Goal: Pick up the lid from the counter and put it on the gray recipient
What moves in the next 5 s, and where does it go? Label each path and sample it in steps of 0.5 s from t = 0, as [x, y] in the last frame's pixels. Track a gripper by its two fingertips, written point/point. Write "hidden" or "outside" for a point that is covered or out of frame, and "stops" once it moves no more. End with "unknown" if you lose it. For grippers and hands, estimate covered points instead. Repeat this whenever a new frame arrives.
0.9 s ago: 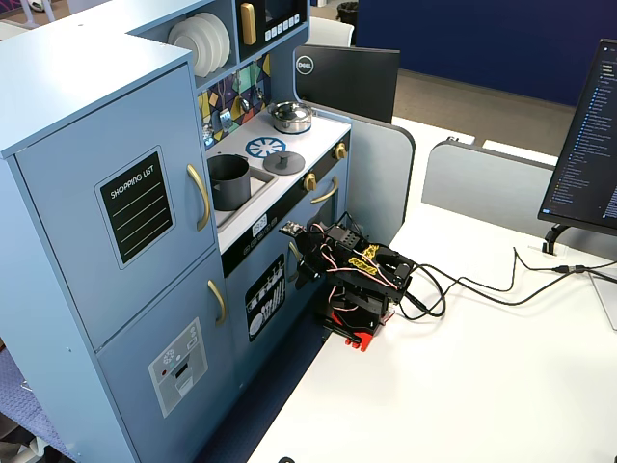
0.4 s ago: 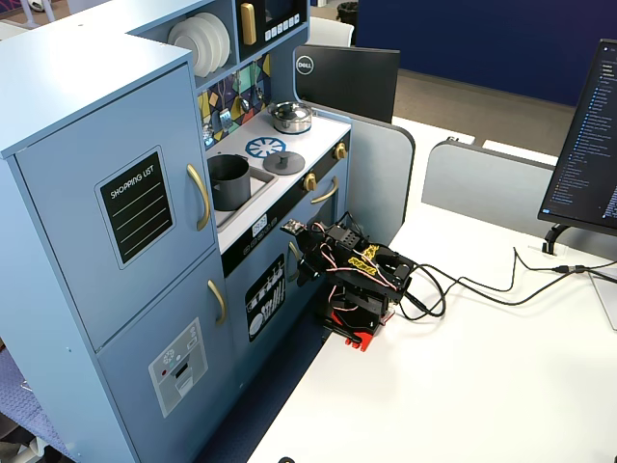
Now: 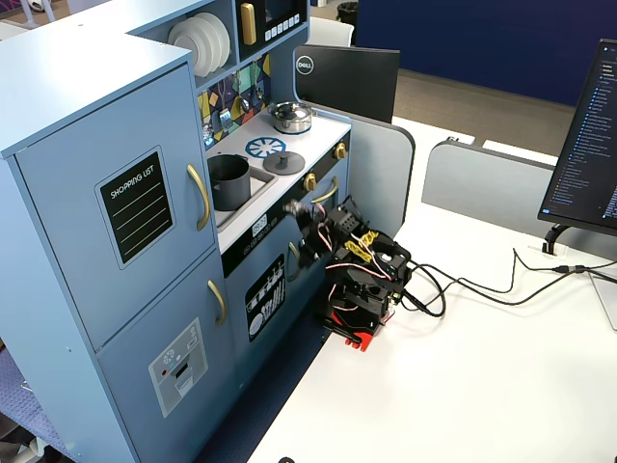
gray pot lid: [283, 163] [283, 163] [283, 163] [283, 163] [283, 163] [270, 159] [248, 152] [226, 145] [226, 156] [226, 163] [227, 165]
black robot gripper: [297, 271]/[301, 268] [297, 209]/[302, 206] [281, 159]/[288, 159] [272, 161]/[285, 158] [269, 161]/[280, 157] [257, 156]/[264, 152] [236, 149]/[242, 145] [214, 143]/[220, 138] [213, 157]/[219, 152] [213, 163]/[219, 158] [212, 165]/[220, 159]

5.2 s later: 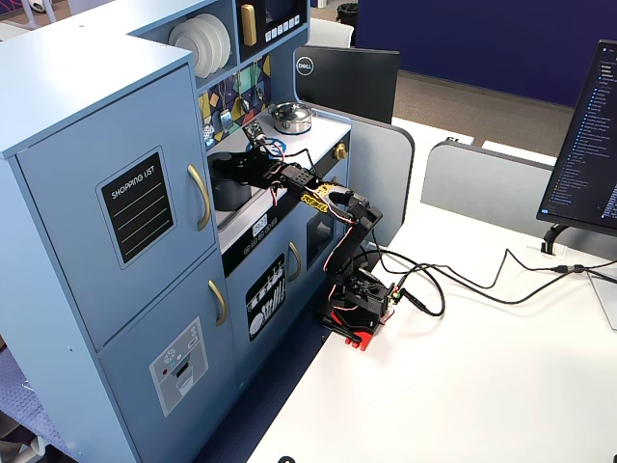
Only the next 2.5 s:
black robot gripper: [212, 166]/[221, 159] [225, 183]/[236, 172] [287, 229]/[291, 226] [292, 280]/[296, 277] [299, 285]/[302, 282] [298, 286]/[301, 283]

